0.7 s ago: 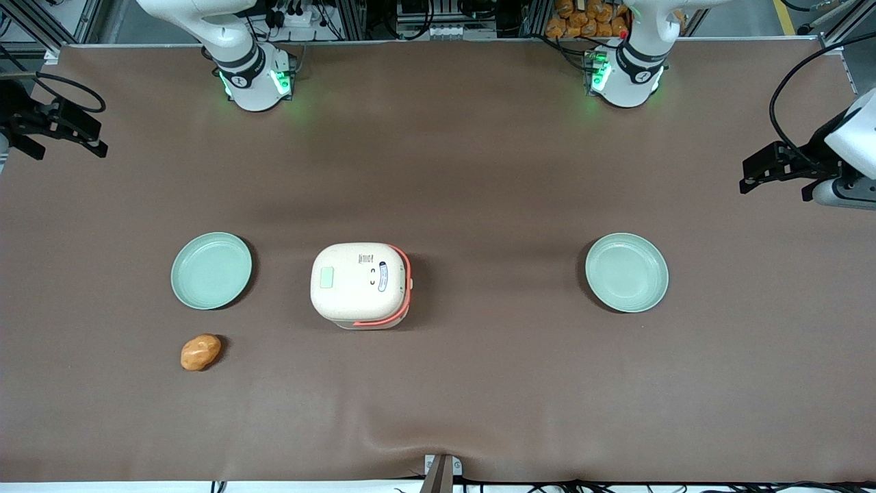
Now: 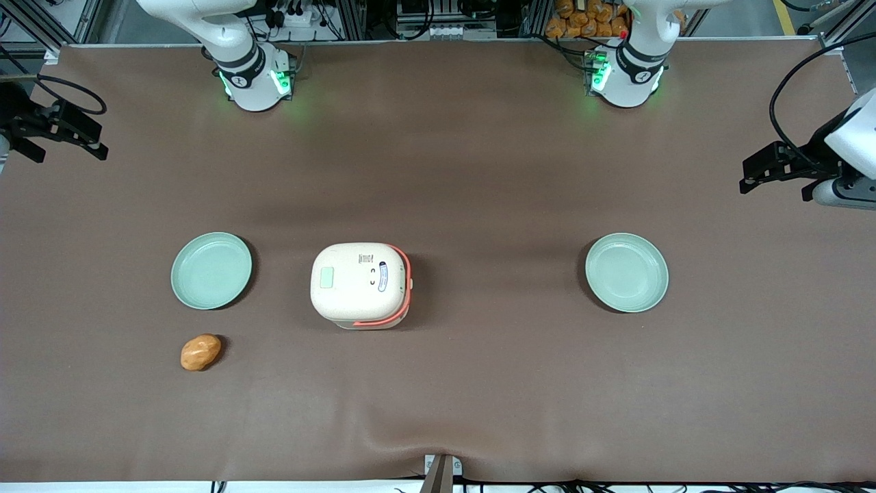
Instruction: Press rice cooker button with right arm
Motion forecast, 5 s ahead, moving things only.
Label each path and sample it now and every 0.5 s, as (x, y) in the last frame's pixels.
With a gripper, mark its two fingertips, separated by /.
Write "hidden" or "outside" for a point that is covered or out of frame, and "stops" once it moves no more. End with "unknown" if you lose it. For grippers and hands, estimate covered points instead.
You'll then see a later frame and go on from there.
gripper: (47, 159)/(105, 156) (46, 160)/(104, 158) (53, 164)/(110, 161) (134, 188)/(184, 184) (234, 218)/(243, 217) (277, 244)/(277, 244) (299, 254)/(300, 254) (312, 273)/(312, 273) (323, 278)/(323, 278) stops

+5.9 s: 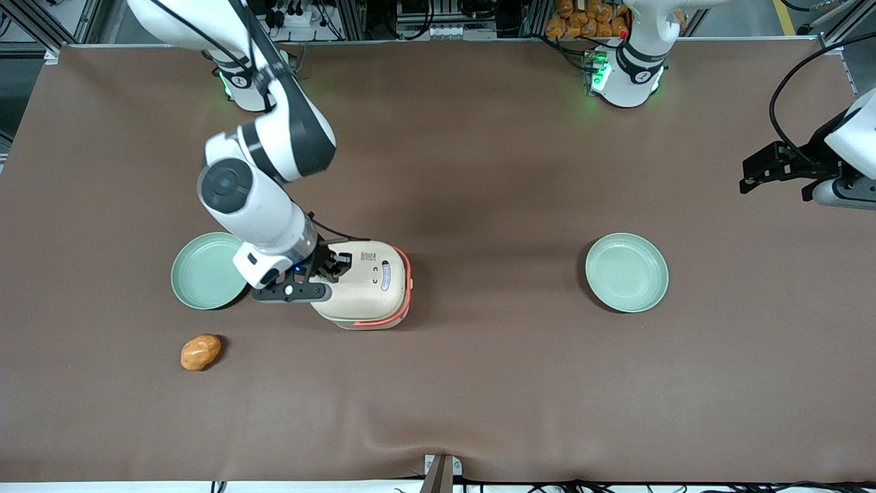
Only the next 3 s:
gripper: (336, 278)/(336, 278) (286, 222)/(299, 222) (147, 176)/(180, 174) (52, 145)/(108, 142) (37, 169)/(92, 163) (39, 163)/(97, 155) (36, 161)/(94, 154)

